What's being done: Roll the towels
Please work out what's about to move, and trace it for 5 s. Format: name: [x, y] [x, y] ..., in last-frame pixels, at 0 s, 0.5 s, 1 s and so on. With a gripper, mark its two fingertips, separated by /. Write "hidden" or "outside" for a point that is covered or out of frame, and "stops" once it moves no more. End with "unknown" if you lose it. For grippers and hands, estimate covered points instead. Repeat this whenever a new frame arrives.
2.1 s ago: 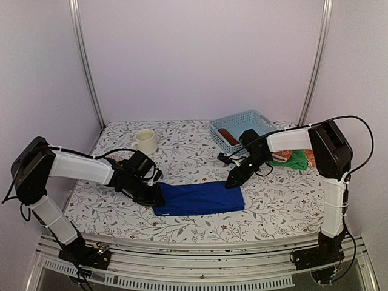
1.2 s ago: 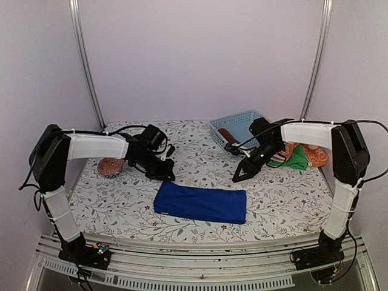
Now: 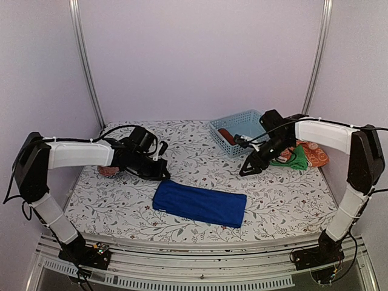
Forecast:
blue towel: [199, 203] [199, 203] [190, 195] [191, 195] [193, 194] [198, 192] [198, 192] [198, 193] stops
robot's left gripper: [169, 178]/[170, 178] [160, 204]/[161, 204] [165, 157]/[166, 157] [174, 160]/[174, 160] [186, 166]/[186, 166] [188, 161]/[190, 161] [186, 186]/[186, 186] [193, 186]/[194, 186] [185, 190]/[186, 190] [201, 214]/[201, 215] [194, 226]/[195, 226]
robot's right gripper: [241, 175]/[244, 171] [242, 147]/[253, 137] [244, 161]/[250, 150] [247, 165]/[251, 155] [247, 169]/[251, 159] [242, 167]/[247, 158] [216, 173]/[220, 170] [210, 189]/[213, 188] [211, 192]/[214, 191] [224, 186]/[227, 180] [234, 193]/[235, 185]

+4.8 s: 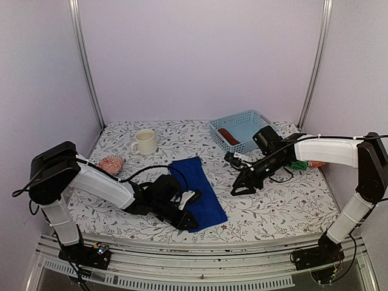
robot's left gripper: [197, 227]/[198, 228] [189, 196]/[195, 202] [171, 154]/[193, 169] [152, 151]/[176, 167] [154, 179]/[169, 192] [162, 196]/[174, 208] [175, 215]/[183, 231] [192, 222]/[196, 237] [202, 220]/[204, 230] [204, 225]/[204, 226] [205, 226]/[206, 226]
robot's right gripper: [232, 194]/[234, 187] [232, 162]/[235, 147] [235, 164]/[235, 147] [229, 210]/[225, 194] [220, 226]/[215, 213] [217, 229]/[214, 219] [213, 223]/[212, 222] [214, 222]/[214, 221] [216, 225]/[216, 224] [217, 225]/[216, 224] [231, 205]/[228, 197]

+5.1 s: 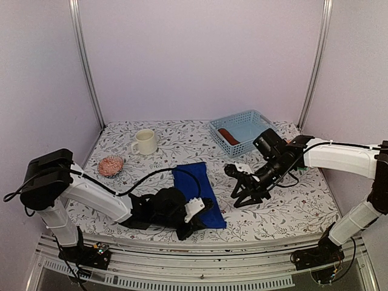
robot's left gripper: [204, 225]/[204, 226] [205, 225]/[206, 226] [204, 229]/[204, 229] [203, 229]/[203, 229] [202, 229]/[202, 229] [191, 224]/[195, 225] [173, 223]/[179, 230] [203, 229]/[208, 241] [202, 226]/[205, 236] [204, 224]/[206, 234] [206, 228]/[206, 229]
robot's right gripper: [235, 206]/[232, 198] [224, 227]/[221, 220] [213, 233]/[212, 229] [211, 232]/[209, 225] [211, 232]/[209, 224] [209, 228]/[208, 225] [210, 229]/[209, 228] [213, 227]/[213, 226] stops

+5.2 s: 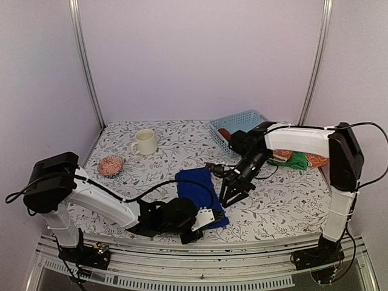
robot's left gripper: [206, 226]/[206, 227] [212, 222]/[212, 222] [210, 222]/[210, 222] [209, 222]/[209, 222] [188, 209]/[193, 212] [182, 201]/[186, 211] [209, 216]/[212, 230] [206, 222]/[207, 231] [209, 219]/[211, 231] [209, 223]/[210, 230] [210, 225]/[210, 227]
robot's right gripper: [224, 207]/[221, 203] [238, 218]/[235, 210] [220, 224]/[217, 214] [215, 223]/[214, 219] [215, 231]/[214, 229] [215, 226]/[215, 225] [215, 224]/[215, 224] [215, 224]/[215, 224] [216, 222]/[216, 221] [216, 222]/[216, 221] [210, 199]/[210, 198]

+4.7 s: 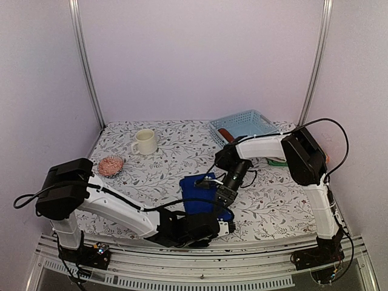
blue towel: [204, 203] [204, 203] [204, 204] [205, 203] [205, 203] [205, 206] [206, 210] stops
robot's left gripper: [209, 225]/[210, 228] [209, 225]/[210, 227] [209, 228]/[209, 229] [208, 224]/[209, 225] [208, 221]/[209, 222] [208, 221]/[208, 222] [205, 219]/[207, 221] [175, 186]/[181, 194] [182, 208]/[185, 216] [196, 223]/[199, 236] [199, 227]/[200, 234]
robot's right gripper: [215, 215]/[216, 214] [209, 205]/[210, 204] [209, 205]/[211, 204] [220, 172]/[220, 169] [235, 211]/[232, 200] [218, 226]/[214, 214] [213, 223]/[212, 219] [212, 234]/[210, 232] [209, 231]/[209, 230] stops

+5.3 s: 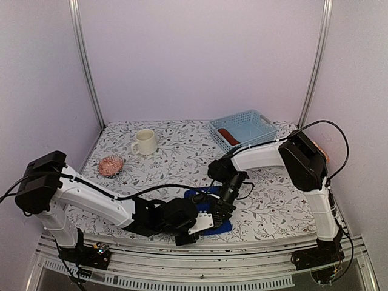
robot's left gripper: [201, 228]/[202, 231] [203, 230]/[204, 233] [206, 228]/[207, 230] [205, 226]/[205, 228] [204, 226]/[205, 227] [197, 221]/[200, 225] [172, 206]/[178, 214] [189, 218]/[194, 233] [200, 216]/[202, 224] [202, 218]/[203, 223] [208, 221]/[209, 225]
robot's right gripper: [213, 229]/[211, 226] [214, 214]/[214, 211] [214, 203]/[214, 200] [234, 205]/[232, 195] [219, 231]/[214, 218] [212, 227]/[210, 221] [209, 226]/[208, 223] [209, 222]/[209, 221] [209, 222]/[209, 221] [217, 209]/[216, 207] [216, 208]/[217, 206]

